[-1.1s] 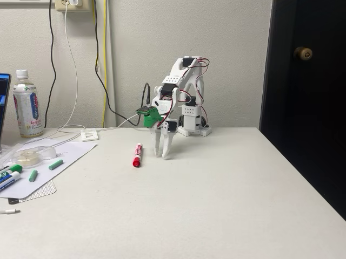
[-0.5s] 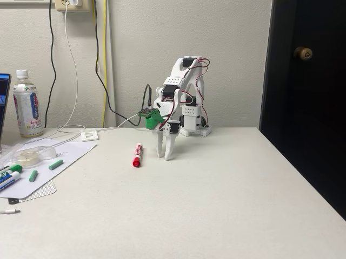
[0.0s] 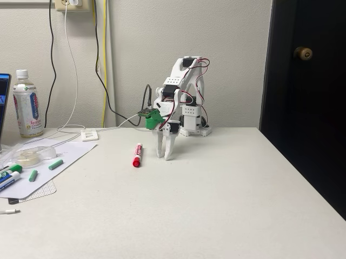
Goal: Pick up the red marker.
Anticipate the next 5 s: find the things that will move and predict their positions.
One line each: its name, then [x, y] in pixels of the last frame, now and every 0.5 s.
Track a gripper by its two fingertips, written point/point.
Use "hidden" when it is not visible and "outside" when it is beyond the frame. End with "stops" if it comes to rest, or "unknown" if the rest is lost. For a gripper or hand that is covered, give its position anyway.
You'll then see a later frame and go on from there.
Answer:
red marker: [137, 155] [137, 155] [137, 155] [137, 155] [137, 155] [137, 155] [139, 154] [144, 152] [148, 150] [161, 134] [179, 109]
white robot gripper: [159, 158]/[166, 160] [159, 158]/[166, 160] [155, 152]/[162, 155] [139, 145]/[147, 147] [129, 144]/[141, 148] [129, 151]/[145, 154] [133, 155]/[148, 157] [139, 153]/[150, 155] [145, 151]/[153, 152] [158, 136]/[164, 135] [177, 112]/[181, 108]

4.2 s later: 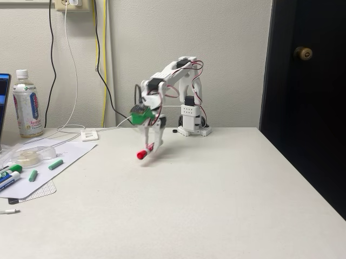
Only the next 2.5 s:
red marker: [150, 149] [168, 124] [186, 99] [200, 79] [202, 89] [202, 90]
white robot gripper: [147, 150]/[154, 152] [166, 126]/[171, 125] [185, 102]/[187, 98] [200, 84]/[201, 77] [202, 92]/[202, 85] [202, 94]/[202, 87]

